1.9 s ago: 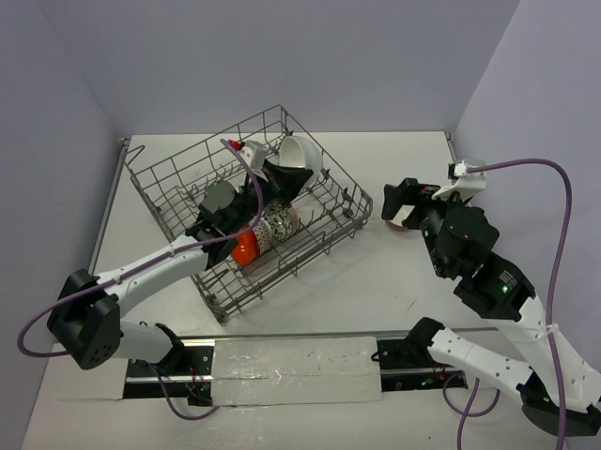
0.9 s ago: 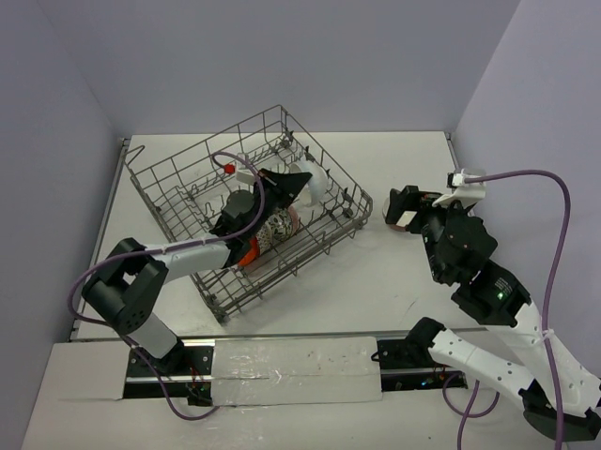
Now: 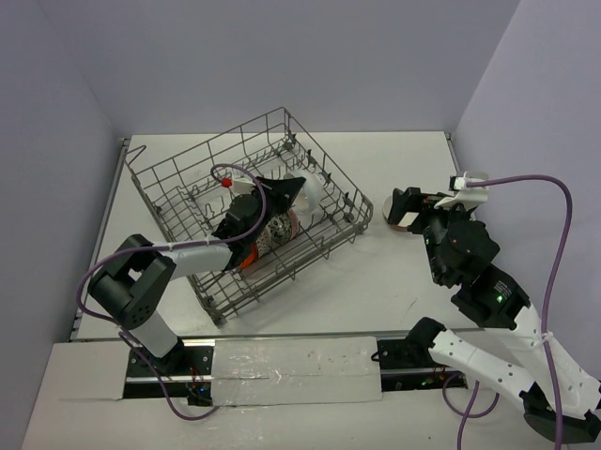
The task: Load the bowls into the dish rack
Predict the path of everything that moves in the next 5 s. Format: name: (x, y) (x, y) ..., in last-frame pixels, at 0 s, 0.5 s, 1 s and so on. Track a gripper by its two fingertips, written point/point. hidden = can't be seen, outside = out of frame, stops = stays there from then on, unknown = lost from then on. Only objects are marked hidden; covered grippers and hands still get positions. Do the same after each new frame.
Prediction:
white bowl: (304, 192) (306, 195) (305, 198) (304, 199) (302, 200) (298, 206) (295, 213) stops
robot's left gripper: (303, 179)/(303, 178) (304, 182)/(304, 181) (303, 182)/(303, 181) (302, 184)/(303, 180) (298, 188)/(299, 182) (291, 198)/(293, 187) (287, 210)/(293, 191) (282, 206)/(296, 185) (271, 202)/(293, 186) (281, 192)/(301, 184) (291, 198)/(308, 192)
robot's right gripper: (396, 190)/(436, 193) (397, 190)/(438, 194) (400, 189)/(441, 193) (401, 189)/(441, 192) (397, 189)/(437, 191) (394, 189)/(435, 191) (394, 189)/(434, 191) (386, 189)/(426, 192) (399, 185)/(435, 196) (391, 187)/(424, 199) (389, 187)/(422, 199)

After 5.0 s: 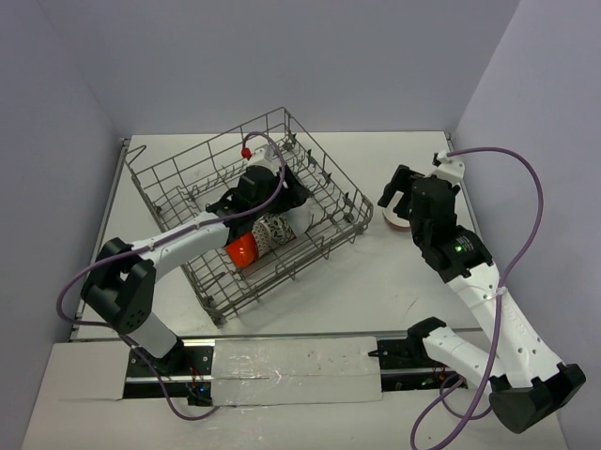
red-brown floral bowl: (400, 212) (400, 212) (400, 212) (400, 212) (400, 212) (400, 212) (400, 212) (399, 212) (394, 208) (384, 194) (364, 198)
robot's left gripper: (291, 198)/(309, 192) (298, 195)/(316, 190) (287, 189)/(308, 192) (285, 210)/(303, 213) (298, 208)/(314, 209) (275, 174)/(306, 184) (231, 177)/(266, 192) (242, 182)/(273, 204) (268, 183)/(291, 215) (326, 192)/(335, 232) (347, 206)/(347, 234)
robot's right gripper: (389, 187)/(422, 199) (389, 187)/(421, 199) (389, 191)/(422, 203) (389, 191)/(421, 203) (390, 192)/(422, 203) (408, 196)/(434, 215) (408, 211)/(425, 229) (409, 221)/(416, 229) (419, 219)/(420, 221) (408, 195)/(410, 196) (382, 199)/(385, 199)

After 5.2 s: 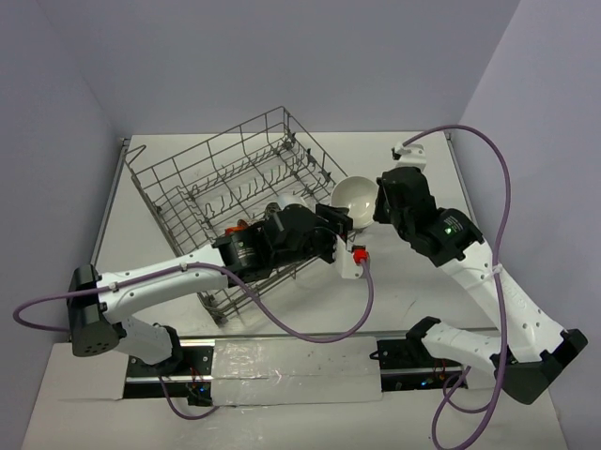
red-brown floral bowl: (356, 202) (353, 199) (351, 203) (342, 193) (330, 181) (319, 170) (317, 170) (318, 176) (319, 181) (316, 185) (313, 188)
robot's left gripper: (348, 211)/(347, 234) (352, 223)/(349, 238) (350, 226)/(348, 235) (348, 230)/(348, 231) (345, 237)/(345, 238) (330, 189)/(330, 190) (332, 170)/(333, 170) (327, 171)/(327, 170) (323, 173)/(323, 172) (319, 173)/(319, 173) (317, 176)/(317, 176)
robot's right gripper: (380, 201)/(382, 201) (378, 198)/(381, 198) (376, 201)/(378, 201) (374, 202)/(377, 201) (358, 193)/(395, 191) (403, 182)/(439, 193) (404, 185)/(438, 196) stops

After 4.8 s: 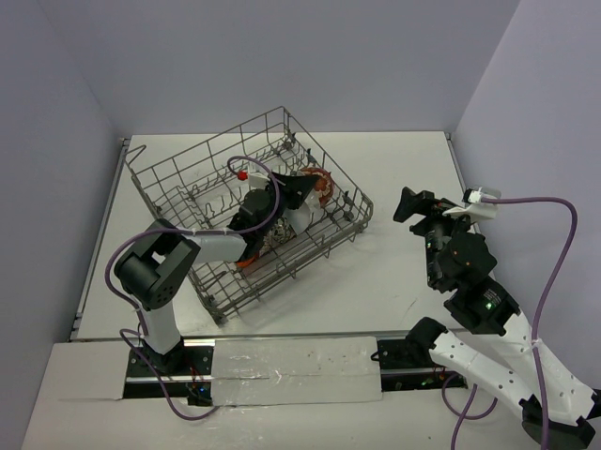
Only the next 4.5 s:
red-brown floral bowl: (314, 188) (313, 189) (311, 192) (308, 198) (306, 202) stops
robot's left gripper: (317, 176)/(317, 176) (314, 177)/(314, 177) (313, 179)/(314, 177) (310, 188)/(312, 178) (308, 191)/(315, 169) (301, 196)/(317, 174) (289, 194)/(314, 176) (275, 178)/(306, 169) (188, 151)/(228, 148) (111, 198)/(150, 184)
robot's right gripper: (406, 188)/(441, 199) (406, 188)/(442, 199) (407, 189)/(443, 199) (407, 189)/(443, 199) (408, 189)/(443, 199) (410, 189)/(446, 199) (411, 189)/(446, 199) (411, 189)/(446, 199) (427, 189)/(465, 201) (441, 194)/(479, 206)

